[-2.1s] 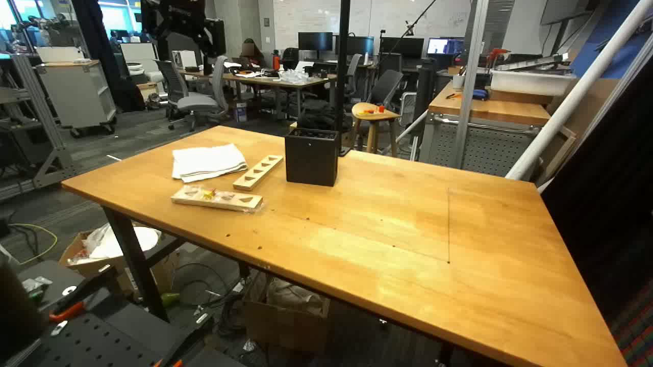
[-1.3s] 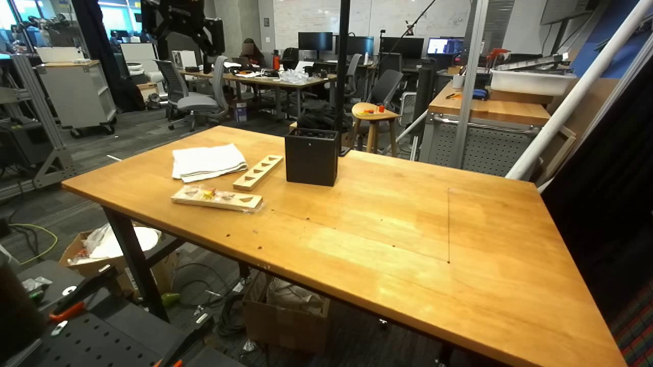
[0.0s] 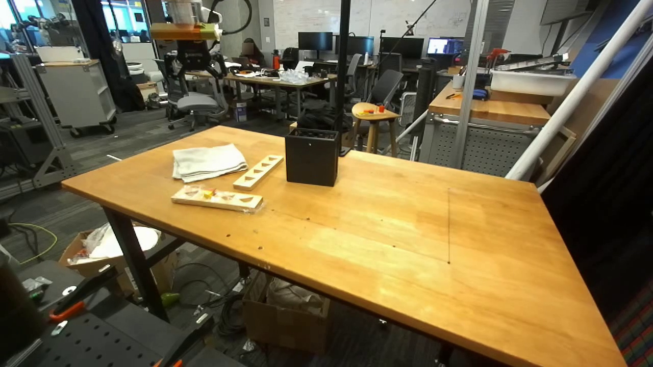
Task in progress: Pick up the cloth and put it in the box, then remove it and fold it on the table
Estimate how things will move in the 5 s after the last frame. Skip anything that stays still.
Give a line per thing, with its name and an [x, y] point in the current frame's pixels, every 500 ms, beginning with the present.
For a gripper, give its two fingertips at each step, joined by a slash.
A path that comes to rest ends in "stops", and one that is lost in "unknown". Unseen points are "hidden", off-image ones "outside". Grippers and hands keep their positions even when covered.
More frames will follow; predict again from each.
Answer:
white cloth: [208, 162] [208, 162] [208, 162] [206, 163] [200, 162] [197, 148] [210, 121] [244, 94] [281, 85] [307, 98] [312, 114]
gripper: [219, 92]/[187, 93] [227, 118]/[198, 119] [223, 153]/[194, 154] [219, 163]/[193, 164] [201, 164]/[191, 165] [191, 145]/[191, 145] [207, 112]/[207, 112] [243, 84]/[242, 84] [284, 73]/[284, 72] [310, 87]/[310, 87] [303, 115]/[302, 114]

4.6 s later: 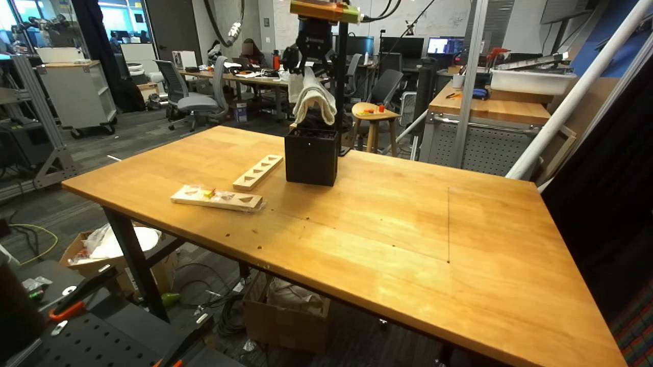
white cloth: [312, 101] [312, 117] [311, 133] [308, 136] [304, 137] stops
gripper: [310, 92]/[310, 92] [303, 120]/[302, 120] [308, 132]/[308, 132] [295, 144]/[294, 144] [293, 144]/[291, 144] [308, 123]/[289, 116] [310, 107]/[288, 99] [300, 107]/[294, 104] [296, 107]/[294, 107] [288, 115]/[287, 115] [293, 125]/[292, 125]

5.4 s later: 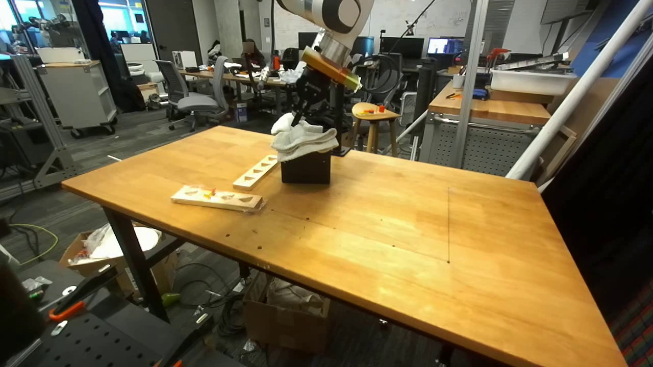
gripper: [295, 128]/[293, 128] [292, 129]/[291, 129] [296, 125]/[294, 125] [299, 126]/[297, 126] [305, 134]/[304, 133] [306, 140]/[305, 140] [304, 151]/[303, 150] [302, 150]/[300, 149] [311, 122]/[310, 121] [318, 98]/[317, 98] [310, 104]/[309, 103]

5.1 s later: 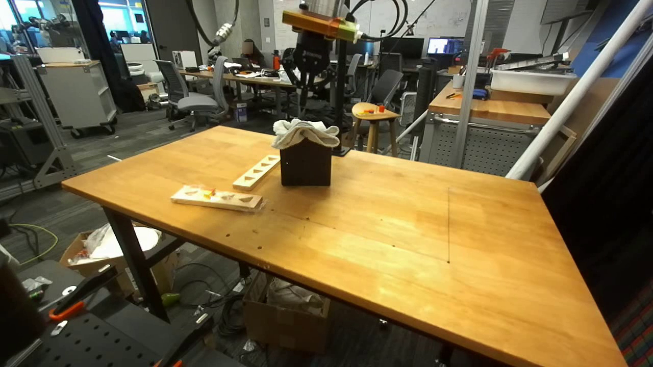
gripper: [304, 107]/[303, 107] [285, 122]/[283, 122] [279, 133]/[278, 133] [284, 139]/[283, 139] [299, 134]/[298, 134] [302, 129]/[301, 129] [300, 128]/[299, 128] [302, 129]/[301, 128] [297, 144]/[296, 143] [290, 157]/[289, 156] [292, 151]/[291, 151]

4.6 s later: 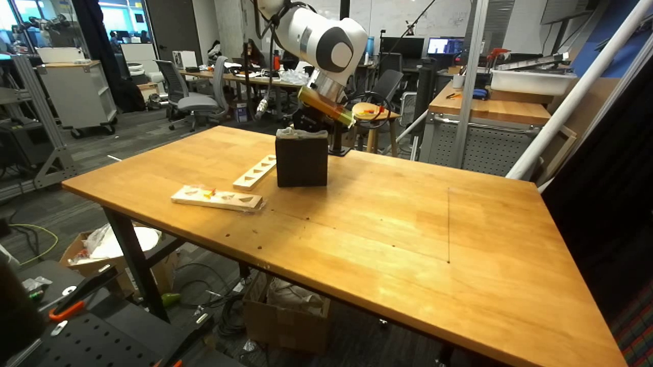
gripper: [290, 157]/[289, 157] [293, 145]/[292, 145] [295, 113]/[294, 113] [288, 119]/[286, 118] [284, 128]/[283, 128] [289, 138]/[288, 138] [296, 144]/[295, 144] [296, 151]/[295, 150] [290, 160]/[289, 159] [294, 146]/[293, 145] [300, 114]/[299, 113]

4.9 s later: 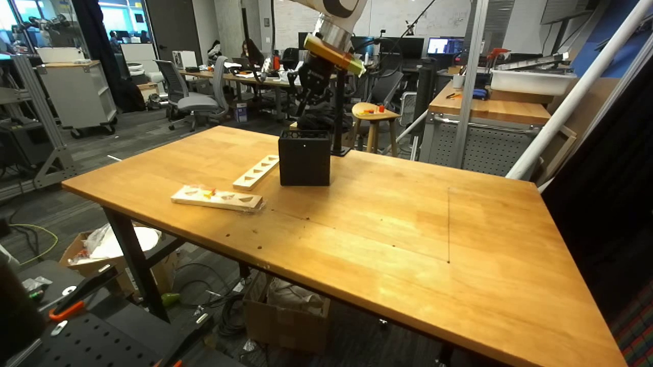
gripper: [299, 119]/[298, 118] [305, 116]/[300, 114] [315, 118]/[292, 111] [312, 122]/[296, 117] [314, 128]/[298, 123] [313, 139]/[298, 135] [310, 153]/[296, 148] [305, 156]/[294, 153] [299, 158]/[298, 158] [300, 153]/[299, 153] [304, 139]/[303, 139]

